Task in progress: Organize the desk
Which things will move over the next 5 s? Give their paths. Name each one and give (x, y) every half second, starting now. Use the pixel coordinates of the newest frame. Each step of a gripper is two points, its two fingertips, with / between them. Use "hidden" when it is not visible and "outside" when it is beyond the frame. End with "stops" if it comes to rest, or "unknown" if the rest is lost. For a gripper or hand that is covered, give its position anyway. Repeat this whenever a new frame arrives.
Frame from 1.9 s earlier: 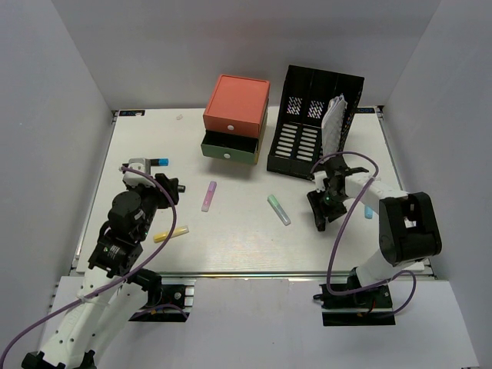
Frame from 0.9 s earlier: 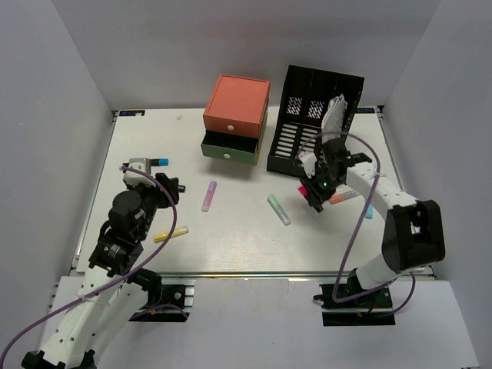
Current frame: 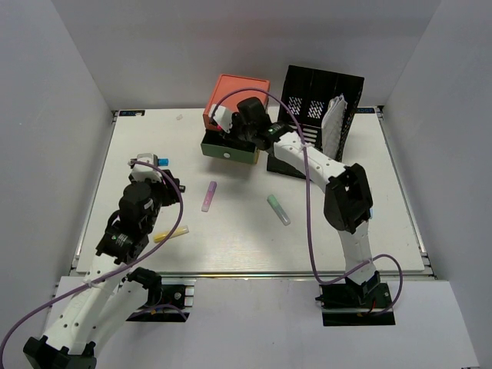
black highlighter with pink cap: (228, 135) (232, 144) (234, 140) stops
black highlighter with orange cap: hidden hidden hidden (151, 188) (151, 188) (151, 188) (151, 185) (157, 178) (200, 161) (216, 132) (219, 128)
robot's left gripper: (160, 180)/(177, 179) (160, 180)/(177, 179) (172, 184)/(174, 184) (146, 179)/(165, 173) (147, 195)/(160, 190) (146, 199)/(158, 195) (147, 189)/(154, 187) (152, 186)/(159, 183) (201, 160)/(205, 157) (219, 132)/(221, 126) (221, 130)/(222, 123)
robot's right gripper: (234, 136)/(236, 130) (235, 144)/(239, 134) (257, 178)/(260, 170) (278, 222)/(279, 209) (282, 214)/(284, 203) (284, 212)/(286, 201) (284, 212)/(287, 201) (287, 206)/(288, 204) (291, 200)/(291, 200) (294, 197)/(294, 197) (296, 196)/(296, 196)

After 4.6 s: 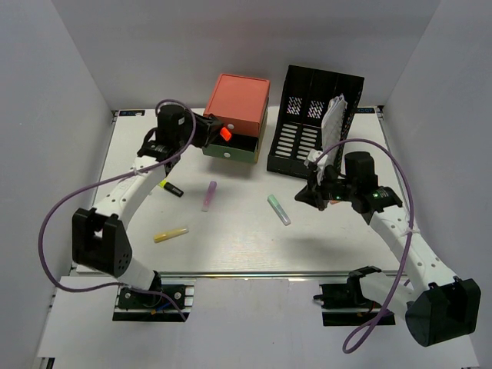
black highlighter with orange cap: (218, 128) (220, 129) (226, 136) (231, 143) stops
black highlighter with yellow cap: (171, 188) (171, 188) (171, 188) (171, 188) (171, 188) (171, 188) (171, 188) (171, 188) (172, 187) (180, 181) (202, 154)
robot's left gripper: (220, 130)/(222, 124) (221, 130)/(223, 123) (225, 138)/(227, 131) (228, 143)/(230, 131) (219, 137)/(219, 137) (173, 180)/(183, 170) (162, 186)/(174, 176) (162, 191)/(177, 179) (168, 189)/(175, 183) (172, 189)/(177, 185) (204, 150)/(207, 145)
robot's right gripper: (295, 197)/(295, 197) (296, 196)/(296, 196) (297, 195)/(297, 195) (298, 195)/(298, 195) (295, 205)/(300, 191) (297, 202)/(301, 193) (298, 200)/(303, 190) (299, 199)/(304, 190) (299, 199)/(304, 190) (300, 198)/(305, 189) (303, 193)/(303, 193)

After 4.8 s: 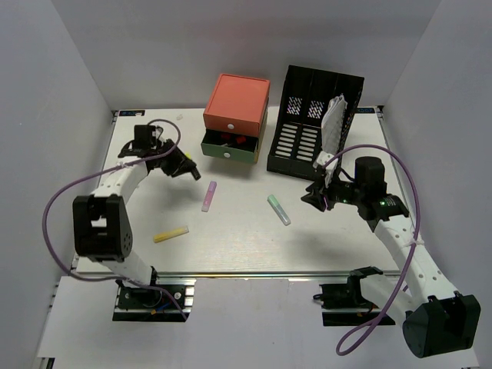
black highlighter with yellow cap: (192, 167) (215, 138) (224, 127) (229, 139) (227, 145) stops
black highlighter with blue cap: hidden hidden (155, 162) (155, 162) hidden (155, 162) (155, 162) (155, 162) (155, 162) (153, 164) (150, 178)
robot's left gripper: (190, 169)/(195, 165) (218, 137)/(220, 132) (223, 132)/(224, 126) (224, 133)/(226, 124) (224, 137)/(224, 137) (167, 161)/(175, 144) (156, 168)/(164, 150) (155, 166)/(161, 150) (156, 171)/(160, 156) (156, 174)/(160, 160) (155, 186)/(157, 181)
robot's right gripper: (301, 197)/(305, 190) (304, 192)/(304, 192) (305, 191)/(305, 191) (306, 190)/(306, 190) (307, 189)/(307, 189) (304, 195)/(309, 187) stops

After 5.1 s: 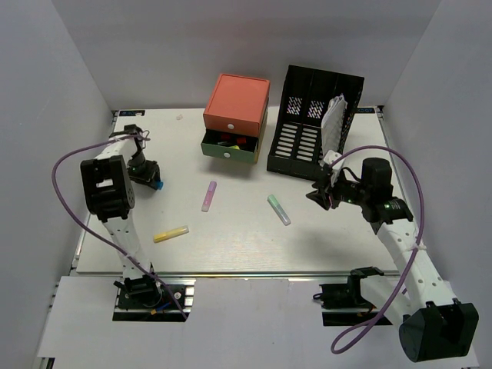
black highlighter with blue cap: (150, 181) (178, 162) (204, 145) (219, 140) (226, 133) (230, 136) (230, 138) (230, 139) (230, 139) (230, 139) hidden
robot's left gripper: (156, 188)/(158, 183) (183, 172)/(187, 167) (212, 155)/(215, 149) (226, 144)/(228, 137) (232, 138)/(234, 131) (237, 141)/(238, 133) (240, 142)/(242, 131) (239, 140)/(239, 140) (199, 163)/(207, 164) (174, 172)/(195, 175) (163, 174)/(185, 175)
robot's right gripper: (306, 194)/(311, 186) (308, 194)/(313, 186) (309, 194)/(314, 186) (310, 194)/(315, 186) (311, 193)/(317, 185) (312, 192)/(318, 185) (313, 192)/(318, 185) (312, 196)/(314, 192) (295, 208)/(295, 208) (246, 185)/(246, 185) (236, 173)/(236, 173)

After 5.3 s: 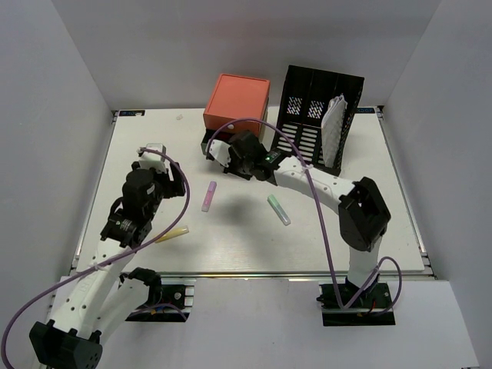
robot's left gripper: (160, 173)/(182, 174) (157, 172)/(180, 172) (157, 171)/(180, 172) (156, 172)/(179, 172) (158, 173)/(181, 174) (206, 178)/(207, 178) (224, 180)/(230, 173) (233, 160)/(237, 153) (232, 156)/(235, 150) stops
robot's right gripper: (237, 168)/(237, 168) (239, 159)/(239, 159) (241, 147)/(241, 147) (242, 140)/(242, 140) (241, 154)/(241, 154) (273, 163)/(273, 163) (282, 183)/(283, 178) (287, 182)/(287, 176) stops

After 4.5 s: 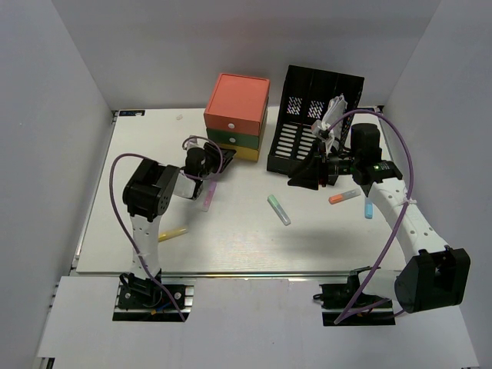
yellow drawer: (234, 150) (234, 150) (234, 150) (233, 154) (231, 158) stops
slim pastel purple highlighter: (209, 196) (209, 196) (209, 196) (209, 196) (209, 196) (209, 196) (209, 196) (209, 196) (209, 196) (209, 196) (214, 183)
robot's left gripper: (232, 157)/(235, 151) (232, 156)/(235, 150) (232, 153)/(234, 150) (230, 159)/(231, 156) (226, 171)/(227, 168) (226, 168)/(231, 161) (226, 172)/(226, 172) (198, 182)/(209, 183) (200, 186)/(211, 190) (203, 192)/(213, 195) (206, 194)/(211, 195)
robot's right gripper: (287, 181)/(287, 175) (287, 181)/(287, 175) (287, 181)/(288, 175) (288, 181)/(289, 175) (289, 180)/(290, 174) (291, 179)/(292, 173) (292, 178)/(293, 172) (294, 177)/(295, 171) (295, 176)/(296, 170) stops

